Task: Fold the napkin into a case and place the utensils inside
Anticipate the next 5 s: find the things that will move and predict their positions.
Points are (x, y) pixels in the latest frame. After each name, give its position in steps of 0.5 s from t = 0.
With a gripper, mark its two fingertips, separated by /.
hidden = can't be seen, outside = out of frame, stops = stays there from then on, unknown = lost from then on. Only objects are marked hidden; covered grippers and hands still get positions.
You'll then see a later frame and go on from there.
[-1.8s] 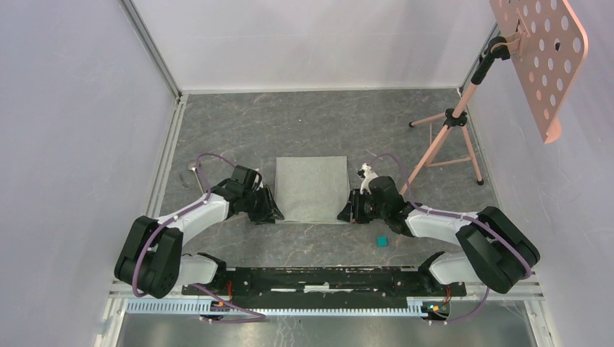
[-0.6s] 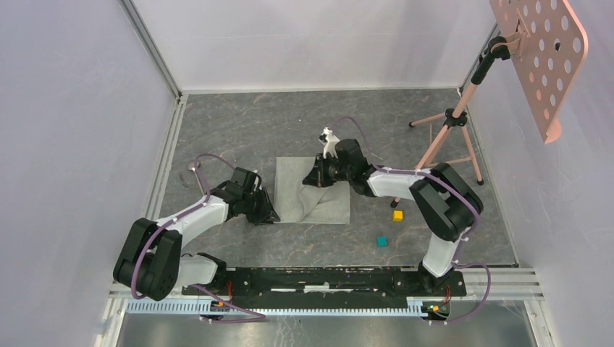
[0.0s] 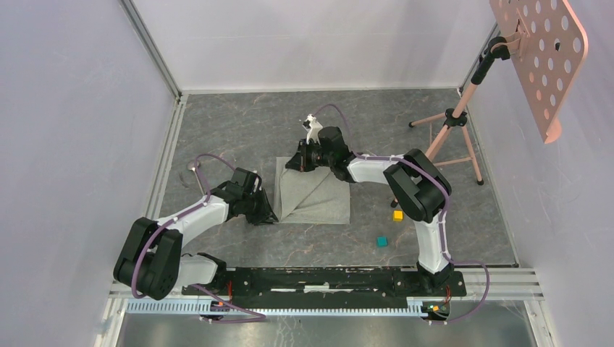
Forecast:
robot's left gripper: (273, 221)/(276, 220) (273, 221)/(276, 220) (272, 220)/(276, 219) (267, 218)/(274, 215) (271, 210)/(276, 208) (273, 214)/(274, 214) (273, 215)/(274, 215) (269, 209)/(276, 206) (281, 201)/(285, 199) (280, 209)/(284, 207) (280, 209)/(283, 207)
robot's right gripper: (287, 165)/(287, 165) (286, 162)/(286, 162) (284, 161)/(284, 161) (286, 158)/(286, 158) (286, 158)/(286, 158) (283, 159)/(284, 159) (280, 153)/(288, 150) (323, 162)/(329, 159) (318, 183)/(326, 179) (307, 215)/(313, 208) (309, 218)/(313, 213)

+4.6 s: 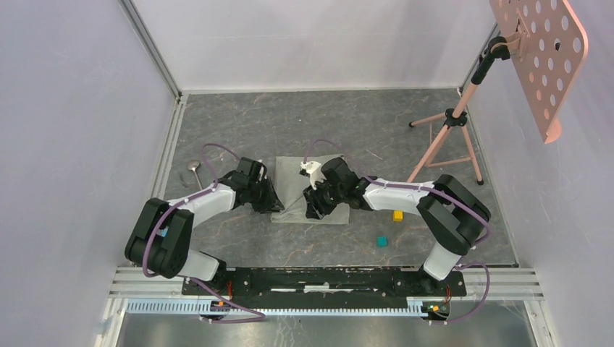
gray cloth napkin: (312, 190) (313, 190) (313, 190) (313, 190) (314, 191) (318, 193) (324, 193) stops
robot's left gripper: (280, 209)/(283, 208) (280, 209)/(284, 207) (281, 208)/(285, 207) (280, 209)/(284, 208) (279, 209)/(285, 206) (274, 201)/(283, 198) (270, 200)/(284, 194) (298, 182)/(302, 180) (294, 174)/(294, 173) (293, 173)/(293, 173) (297, 175)/(303, 171)
robot's right gripper: (307, 215)/(312, 209) (312, 220)/(315, 215) (319, 225)/(324, 219) (323, 222)/(328, 216) (332, 213)/(341, 206) (344, 216)/(353, 210) (341, 199)/(352, 191) (330, 172)/(342, 170) (324, 159)/(333, 159) (331, 151)/(339, 152) (335, 144)/(345, 143)

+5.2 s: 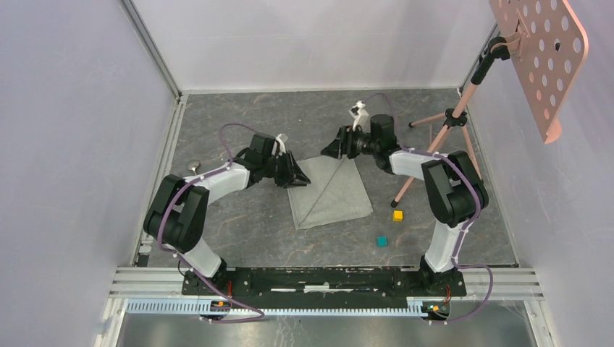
robot's left gripper: (307, 184)/(310, 182) (303, 218)/(304, 218) (299, 221)/(300, 221) (269, 202)/(281, 198) (236, 183)/(254, 175) (235, 187)/(255, 179) (219, 187)/(238, 178) (230, 191)/(250, 182) (248, 198)/(268, 187) (244, 194)/(264, 179) (271, 200)/(283, 182)
robot's right gripper: (322, 152)/(331, 150) (314, 170)/(322, 170) (313, 168)/(320, 167) (313, 163)/(325, 159) (293, 207)/(304, 199) (291, 213)/(298, 207) (291, 217)/(297, 210) (311, 225)/(317, 216) (312, 227)/(317, 219) (317, 221)/(317, 221) (316, 216)/(316, 216)

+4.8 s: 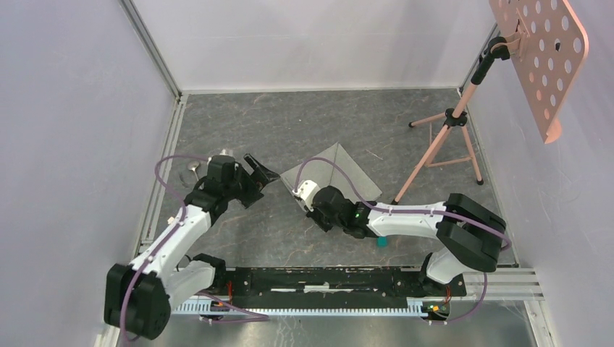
gray cloth napkin: (332, 184) (332, 184) (333, 184) (333, 184) (332, 184) (332, 184) (330, 185) (293, 196) (238, 215) (255, 221) (273, 216)
robot's left gripper: (263, 193)/(278, 176) (288, 199)/(295, 188) (291, 188)/(297, 178) (293, 182)/(294, 181) (293, 182)/(293, 182) (293, 183)/(293, 183) (293, 183)/(293, 183) (276, 183)/(276, 183) (220, 163)/(220, 163) (277, 182)/(277, 182) (288, 166)/(301, 161)
robot's right gripper: (315, 216)/(315, 216) (316, 216)/(316, 216) (317, 213)/(317, 213) (317, 215)/(317, 215) (309, 221)/(317, 210) (312, 223)/(317, 215) (315, 216)/(315, 216) (302, 220)/(302, 220) (240, 224)/(240, 224) (293, 222)/(293, 222) (311, 232)/(314, 229)

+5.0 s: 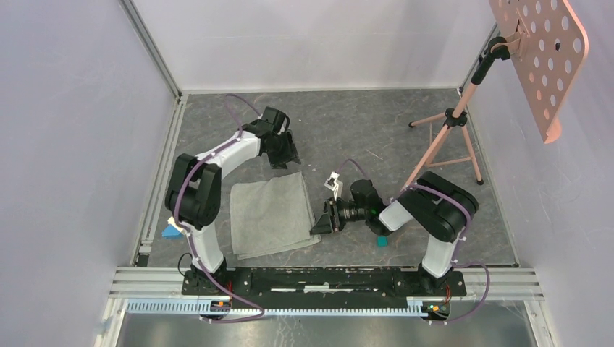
gray cloth napkin: (273, 216) (274, 216) (277, 218) (281, 220) (286, 220) stops
robot's left gripper: (288, 167)/(300, 162) (268, 169)/(287, 163) (253, 177)/(274, 170) (246, 184)/(266, 176) (234, 189)/(243, 182) (237, 205)/(247, 195) stops
robot's right gripper: (310, 232)/(314, 230) (301, 230)/(313, 220) (316, 228)/(323, 223) (321, 234)/(330, 225) (329, 231)/(333, 227) (307, 199)/(322, 190) (316, 217)/(326, 210) (324, 229)/(329, 225) (331, 238)/(333, 237) (316, 212)/(329, 204) (305, 188)/(314, 185)

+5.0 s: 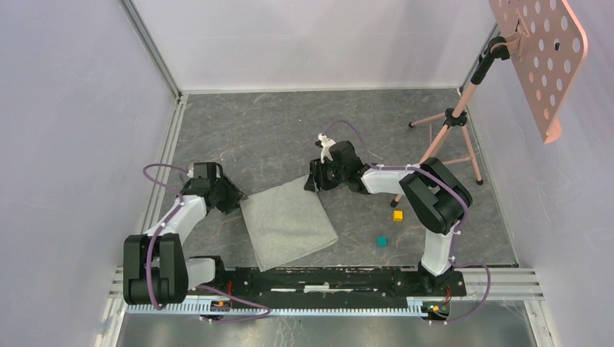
gray cloth napkin: (287, 221) (287, 221) (288, 220) (290, 215) (291, 215) (293, 215) (305, 215) (313, 214) (314, 214) (315, 210) (317, 205)
robot's left gripper: (239, 204)/(246, 197) (240, 204)/(245, 199) (243, 202)/(245, 200) (237, 197)/(244, 189) (242, 196)/(255, 183) (254, 194)/(267, 183) (255, 193)/(269, 182) (281, 200)/(294, 193) (277, 217)/(290, 210) (281, 204)/(293, 198) (274, 203)/(289, 197)
robot's right gripper: (305, 188)/(314, 185) (304, 183)/(313, 180) (310, 178)/(310, 178) (309, 169)/(315, 166) (323, 213)/(334, 206) (332, 226)/(339, 222) (351, 207)/(351, 207) (341, 185)/(354, 177) (308, 182)/(312, 179) (320, 177)/(324, 174) (332, 184)/(341, 178)

